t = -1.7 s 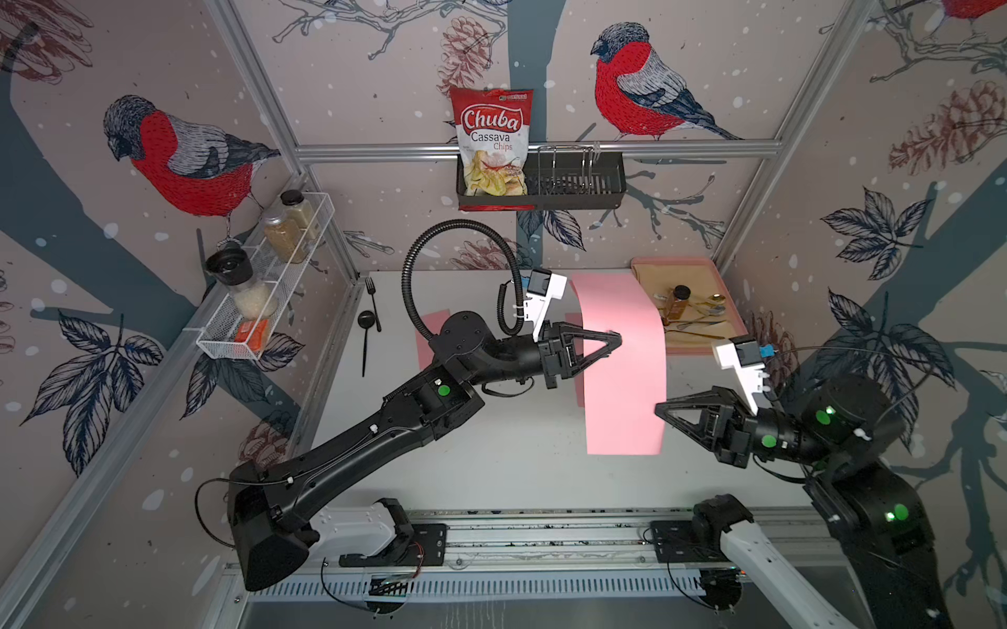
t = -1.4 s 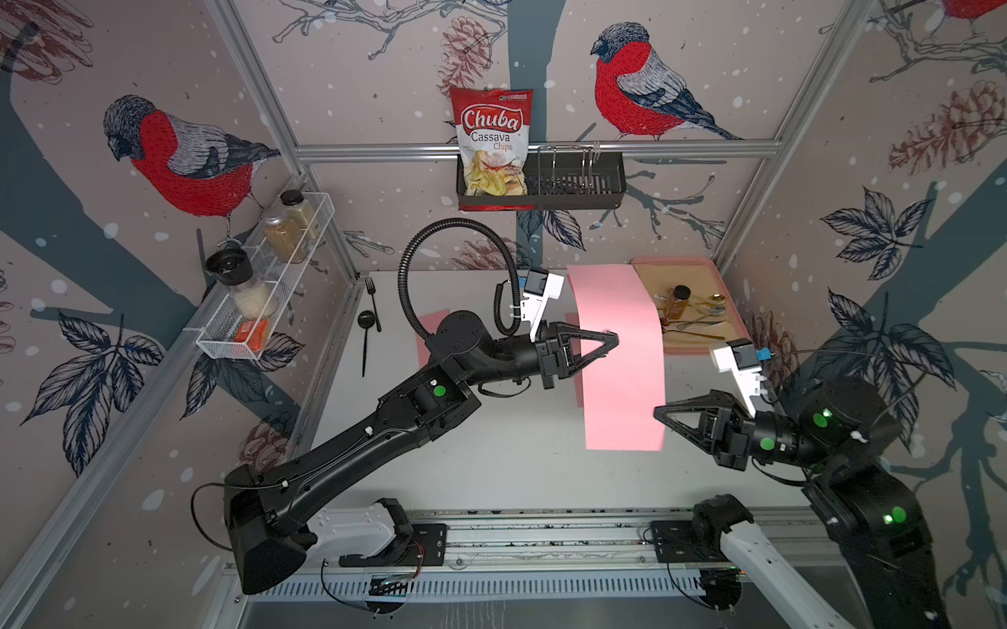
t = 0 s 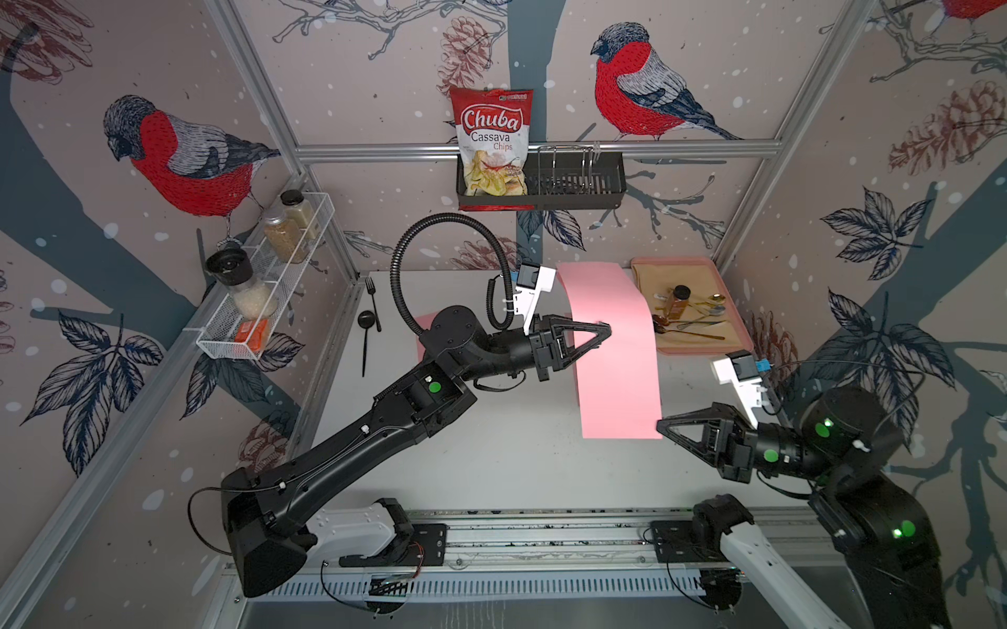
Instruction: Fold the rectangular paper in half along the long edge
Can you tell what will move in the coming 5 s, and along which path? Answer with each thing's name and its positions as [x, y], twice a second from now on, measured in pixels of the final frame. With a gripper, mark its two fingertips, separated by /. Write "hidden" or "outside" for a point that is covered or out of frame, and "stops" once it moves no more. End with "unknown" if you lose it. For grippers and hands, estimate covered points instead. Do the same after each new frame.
folded pink paper: [612, 344] [611, 343] [607, 340] [592, 328] [529, 336] [513, 367] [507, 368] stops
robot's left gripper: [608, 331]/[608, 331] [606, 329]/[607, 329] [606, 329]/[606, 329] [593, 321]/[593, 321] [521, 327]/[521, 327] [513, 368]/[513, 367] [495, 362]/[502, 361] [478, 360]/[501, 355] [516, 343]/[523, 343] [554, 359]/[556, 359] [546, 363]/[548, 363]
robot's right gripper: [658, 424]/[658, 424] [658, 428]/[658, 427] [660, 431]/[660, 431] [658, 423]/[660, 418] [645, 367]/[661, 368] [590, 356]/[611, 360] [564, 365]/[584, 367] [564, 356]/[585, 359] [637, 343]/[660, 353] [638, 365]/[656, 372] [616, 372]/[635, 375]

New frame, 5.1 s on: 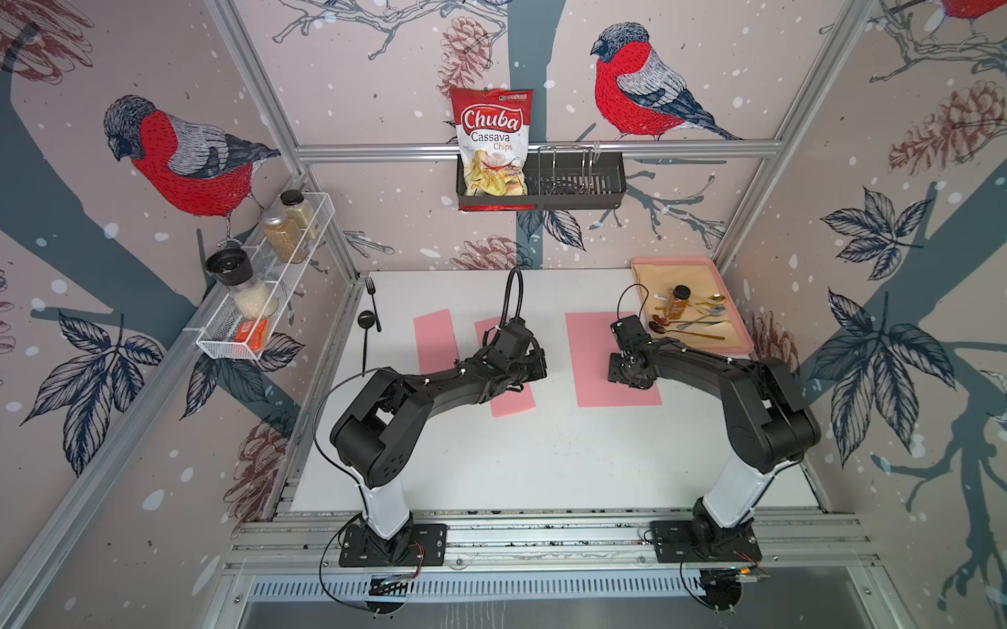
pink paper sheet: [612, 359] [600, 361] [590, 363] stops
robot's right gripper: [613, 373]/[631, 376] [596, 381]/[615, 382] [579, 368]/[598, 370] [631, 362]/[652, 370] [623, 366]/[645, 373] [614, 360]/[634, 367] [607, 359]/[626, 366] [602, 360]/[620, 367] [596, 360]/[612, 368] [586, 360]/[602, 368] [578, 362]/[593, 368]

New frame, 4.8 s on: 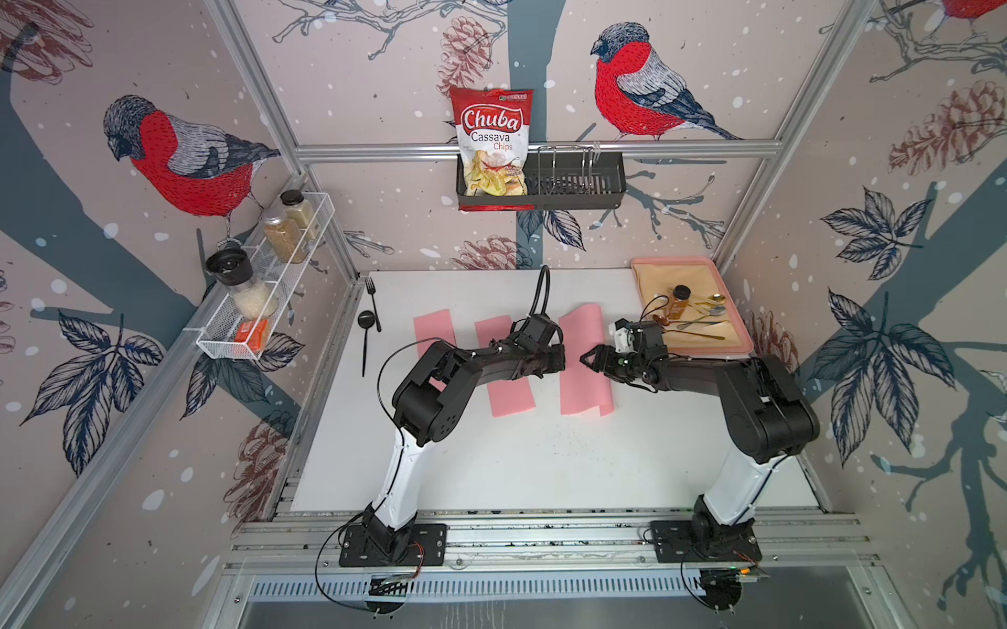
pink paper sheet: [585, 360] [585, 363] [585, 366] [586, 365] [593, 349] [614, 335] [623, 340] [627, 335] stops
robot's left gripper: [560, 364]/[561, 364] [565, 366]/[565, 366] [564, 367]/[565, 367] [560, 372]/[560, 372] [544, 350]/[548, 350] [544, 321]/[548, 322] [570, 322]/[573, 325] [595, 327]/[598, 332] [606, 337]/[612, 343] [618, 348]/[620, 351] [623, 355]/[624, 356]
robot's right gripper: [581, 361]/[596, 368] [576, 363]/[588, 370] [577, 368]/[586, 372] [580, 370]/[586, 373] [584, 351]/[588, 354] [608, 336]/[607, 337] [623, 348]/[616, 347] [628, 336]/[622, 336] stops

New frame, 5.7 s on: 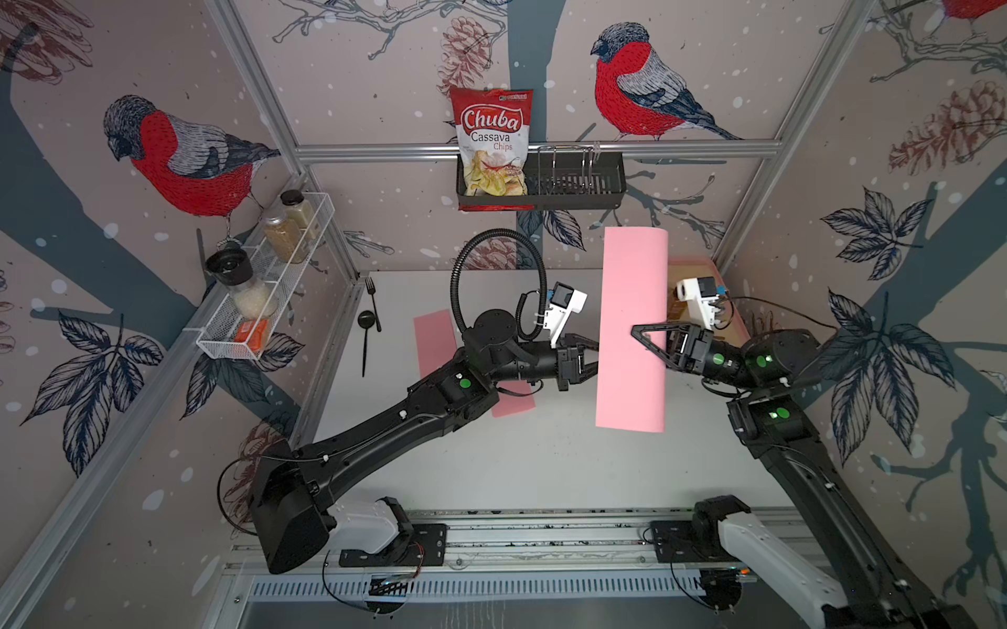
pink paper sheet: [632, 329] [636, 327] [638, 328] [640, 329] [640, 330] [640, 333] [640, 332] [642, 340] [639, 350] stops
robot's right gripper: [633, 329]/[625, 330] [638, 329]/[632, 330] [642, 330]/[635, 330] [644, 331]/[638, 331] [643, 331]/[638, 331] [642, 335]/[638, 335] [642, 335]/[638, 335] [644, 345]/[640, 343] [640, 354]/[635, 353] stops

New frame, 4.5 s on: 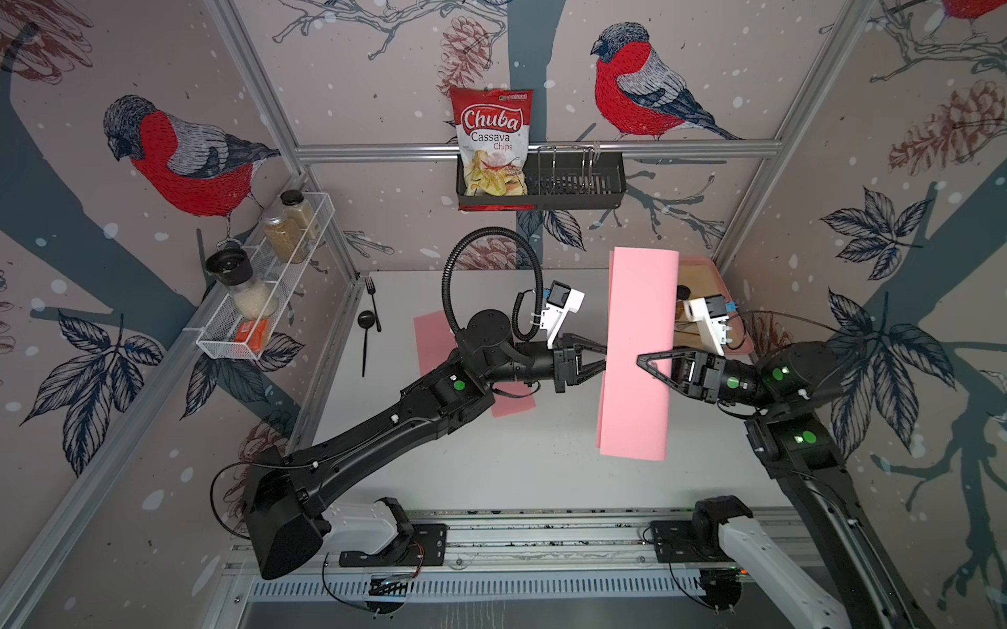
robot's left gripper: [621, 356]/[621, 356] [621, 356]/[621, 356] [621, 356]/[621, 356] [617, 352]/[621, 358] [611, 337]/[617, 347] [610, 337]/[614, 350] [615, 340]/[617, 354] [622, 345]/[625, 358] [628, 350]/[630, 360] [630, 353]/[631, 358] [632, 357]/[632, 358]
robot's right gripper: [639, 359]/[634, 357] [639, 360]/[634, 357] [639, 359]/[635, 357] [638, 360]/[634, 358] [654, 372]/[648, 367] [656, 374]/[650, 368] [656, 370]/[650, 364] [651, 367]/[646, 362] stops

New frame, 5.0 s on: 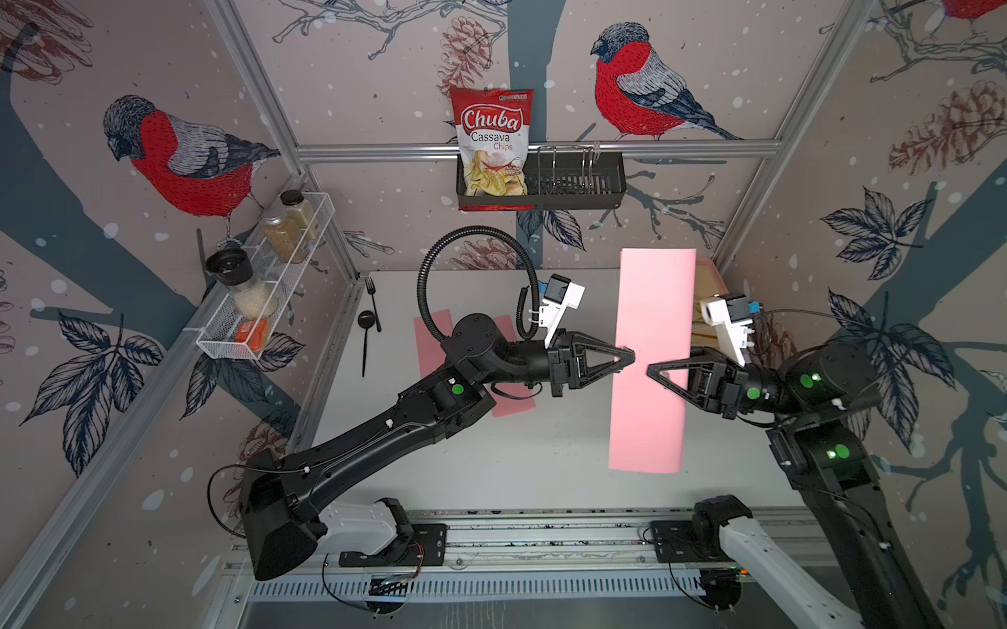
pink paper sheet: [651, 360] [651, 362] [653, 363] [656, 363] [655, 362] [653, 361] [650, 353] [643, 340] [634, 332] [625, 324] [623, 322]
robot's left gripper: [632, 357]/[632, 358] [632, 359]/[632, 359] [633, 361]/[633, 361] [633, 361]/[634, 362] [632, 359]/[633, 366] [633, 361]/[633, 364] [632, 362]/[632, 362] [613, 326]/[614, 326] [605, 324]/[605, 324] stops
robot's right gripper: [648, 367]/[644, 362] [653, 360]/[644, 350] [653, 346]/[645, 339] [657, 342]/[651, 337] [656, 339]/[651, 335] [652, 336]/[649, 333] [658, 338]/[648, 330] [659, 366]/[652, 355] [645, 378]/[645, 370] [636, 383]/[638, 377] [634, 382]/[635, 379]

